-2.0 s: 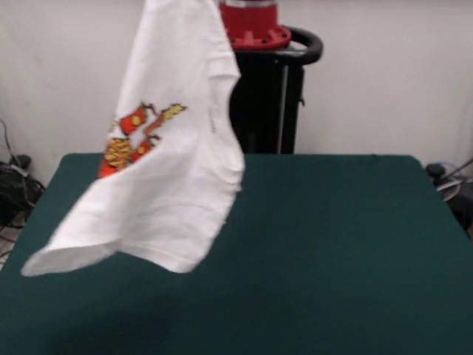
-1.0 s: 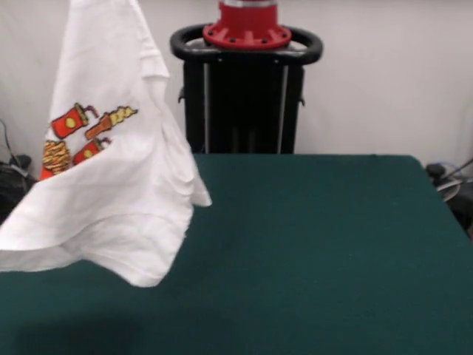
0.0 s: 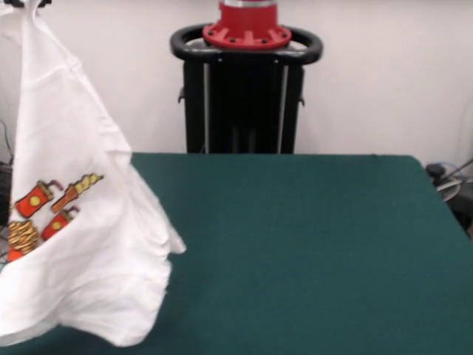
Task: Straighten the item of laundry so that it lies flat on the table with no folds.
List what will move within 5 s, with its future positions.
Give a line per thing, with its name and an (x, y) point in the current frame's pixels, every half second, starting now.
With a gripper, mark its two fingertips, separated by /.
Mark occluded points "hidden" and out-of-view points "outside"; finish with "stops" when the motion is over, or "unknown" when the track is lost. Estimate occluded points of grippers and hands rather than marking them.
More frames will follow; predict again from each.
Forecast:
white T-shirt with fast-food print: (75, 211) (75, 238) (87, 271) (102, 290) (135, 293) (159, 294) (175, 284) (185, 265) (186, 263) (181, 276) (181, 281)
gripper: (35, 5)/(35, 5) (37, 54)/(37, 54) (52, 106)/(52, 106) (97, 141)/(97, 141) (176, 152)/(176, 152) (234, 162)/(234, 162) (244, 145)/(244, 145) (242, 107)/(242, 107) (244, 113)/(244, 113) (239, 134)/(239, 134) (221, 159)/(221, 159)

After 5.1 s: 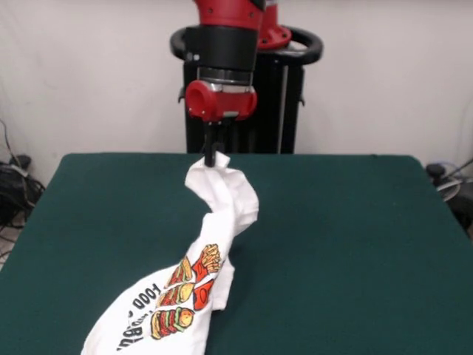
white T-shirt with fast-food print: (181, 281) (179, 277) (177, 263) (182, 244) (181, 236) (180, 236) (180, 237) stops
gripper: (218, 163)/(218, 163) (213, 173)/(213, 173) (208, 172)/(208, 172) (205, 167)/(205, 167) (203, 166)/(203, 166) (199, 166)/(199, 166) (205, 165)/(196, 170) (211, 167)/(197, 174) (207, 165)/(192, 172) (208, 148)/(191, 155) (219, 141)/(201, 148)

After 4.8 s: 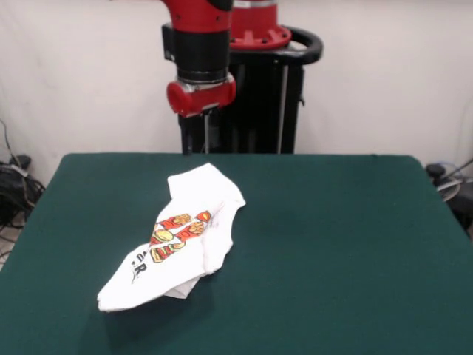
gripper: (215, 143)/(198, 150) (222, 138)/(202, 145) (229, 143)/(210, 151) (244, 155)/(224, 163) (268, 168)/(250, 177) (276, 176)/(256, 183) (262, 195)/(236, 197) (216, 230)/(187, 227) (202, 243)/(173, 241) (203, 237)/(175, 236) (214, 237)/(187, 237)

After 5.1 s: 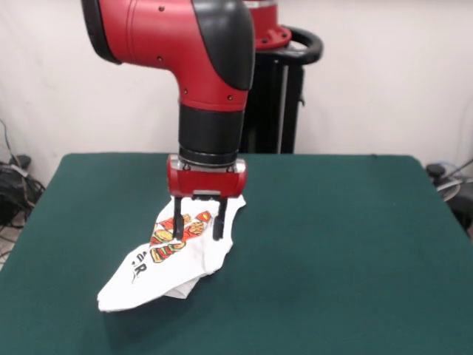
gripper: (216, 237)/(189, 237) (234, 236)/(208, 238) (256, 234)/(232, 237) (259, 235)/(235, 238) (259, 234)/(235, 237) (252, 231)/(229, 234) (251, 230)/(229, 233) (250, 230)/(228, 233) (242, 227)/(220, 229) (235, 226)/(213, 228) (234, 226)/(212, 228)

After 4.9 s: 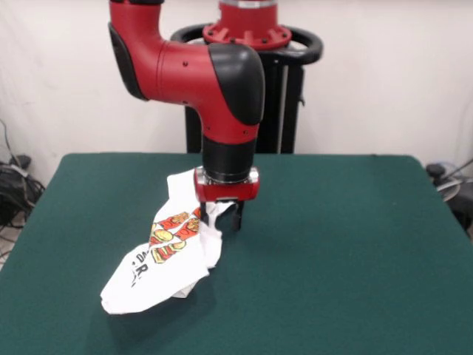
white T-shirt with fast-food print: (174, 243) (172, 243) (170, 246) (167, 248) (166, 250) (165, 251) (165, 251) (166, 252) (170, 255) (188, 260) (212, 264)
gripper: (234, 226)/(213, 228) (229, 222)/(208, 223) (224, 223)/(202, 224) (217, 225)/(195, 226) (208, 231)/(186, 232) (201, 232)/(187, 233) (192, 233)/(192, 233) (195, 233)/(195, 233) (225, 228)/(225, 228) (256, 222)/(256, 222) (284, 215)/(284, 215)

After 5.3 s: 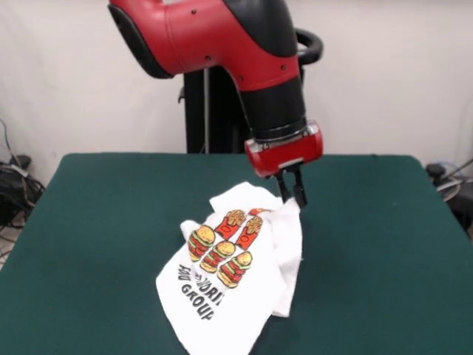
white T-shirt with fast-food print: (234, 265) (241, 265) (246, 264) (250, 262) (256, 259) (265, 257) (273, 256) (277, 255) (292, 246) (308, 238) (313, 234)
gripper: (301, 205)/(301, 205) (303, 199)/(303, 199) (306, 208)/(306, 208) (300, 203)/(300, 203) (310, 201)/(310, 201) (333, 194)/(333, 194) (345, 192)/(345, 192) (348, 190)/(348, 190) (357, 180)/(357, 180) (372, 160)/(372, 160) (376, 159)/(376, 159)

